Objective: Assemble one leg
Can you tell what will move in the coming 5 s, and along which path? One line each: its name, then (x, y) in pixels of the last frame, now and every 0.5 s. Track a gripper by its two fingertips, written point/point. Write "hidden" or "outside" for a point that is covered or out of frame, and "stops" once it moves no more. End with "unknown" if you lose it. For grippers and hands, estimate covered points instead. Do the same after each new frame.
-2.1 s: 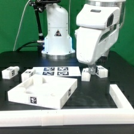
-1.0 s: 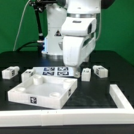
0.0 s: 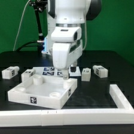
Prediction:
white square tabletop: (44, 91) (44, 91) (44, 91) (42, 92) (41, 92) (44, 92) (53, 95) (61, 96) (75, 96) (82, 97) (89, 99)
gripper: (69, 78)/(74, 72) (57, 83)/(64, 77) (52, 87)/(59, 80) (55, 84)/(56, 83) (55, 84)/(56, 83) (56, 84)/(57, 83) (63, 86)/(63, 85) (63, 86)/(63, 85) (76, 87)/(75, 86) (78, 87)/(78, 86) (87, 89)/(86, 89)

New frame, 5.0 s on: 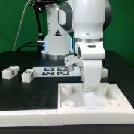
gripper: (87, 89)/(86, 89) (87, 89)/(87, 88) (87, 93)/(86, 85) (87, 93)/(86, 85) (86, 75)/(88, 69) (85, 73)/(90, 67) (87, 71)/(100, 67) (95, 68)/(112, 66) (94, 68)/(111, 66) (94, 68)/(109, 66) (92, 67)/(107, 66)

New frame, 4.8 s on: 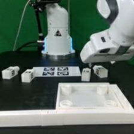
white table leg: (100, 71) (100, 71) (100, 71) (100, 71) (100, 71) (100, 71) (99, 57) (101, 56) (103, 59) (108, 63) (108, 63)
gripper: (93, 67)/(108, 65) (93, 69)/(107, 67) (94, 70)/(109, 69) (94, 73)/(108, 71) (98, 73)/(105, 72) (98, 73)/(104, 72) (96, 57)/(103, 56) (98, 58)/(105, 57) (100, 58)/(108, 57) (105, 60)/(113, 59) (105, 61)/(113, 60)

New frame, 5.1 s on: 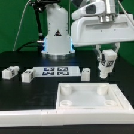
white table leg: (108, 63) (112, 74) (113, 77) (113, 83) (114, 88) (114, 91) stops
gripper: (103, 60)/(111, 59) (106, 70)/(116, 68) (108, 72)/(118, 70) (108, 77)/(118, 75) (108, 81)/(118, 80) (109, 88)/(118, 86) (107, 88)/(121, 86) (103, 89)/(124, 85) (101, 81)/(122, 77) (105, 82)/(126, 77) (104, 84)/(126, 77)

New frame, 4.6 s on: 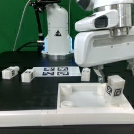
gripper: (105, 82)/(126, 77) (104, 84)/(125, 78) (115, 84)/(127, 80) (116, 83)/(125, 81) (112, 84)/(123, 82) (106, 83)/(119, 83) (105, 82)/(115, 84) (103, 81)/(125, 85) (101, 83)/(128, 83) (102, 85)/(126, 81) (106, 85)/(122, 81)

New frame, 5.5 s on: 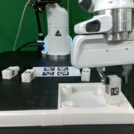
gripper: (108, 84)/(120, 83) (105, 84)/(117, 85) (105, 83)/(114, 85) (105, 82)/(111, 85) (100, 81)/(120, 86) (98, 83)/(124, 85) (96, 84)/(123, 84) (101, 85)/(116, 84) (107, 84)/(119, 84) (107, 83)/(117, 85) (111, 82)/(116, 85)

